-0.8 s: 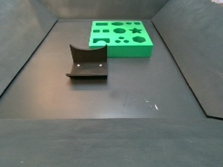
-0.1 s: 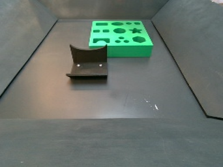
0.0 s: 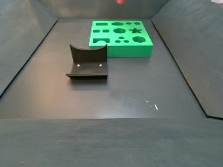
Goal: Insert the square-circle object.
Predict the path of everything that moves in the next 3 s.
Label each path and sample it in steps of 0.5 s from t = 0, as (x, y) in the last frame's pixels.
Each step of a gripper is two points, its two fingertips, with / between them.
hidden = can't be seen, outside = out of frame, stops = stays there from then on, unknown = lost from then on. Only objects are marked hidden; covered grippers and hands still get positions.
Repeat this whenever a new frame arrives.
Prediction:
red two-pronged square-circle peg: (120, 1) (125, 3) (129, 5) (132, 8) (134, 9) stops
robot gripper: outside outside (134, 3)/(133, 1) (136, 6)/(134, 3) (137, 8)/(136, 5) (137, 9)/(136, 6) (138, 10)/(137, 7)

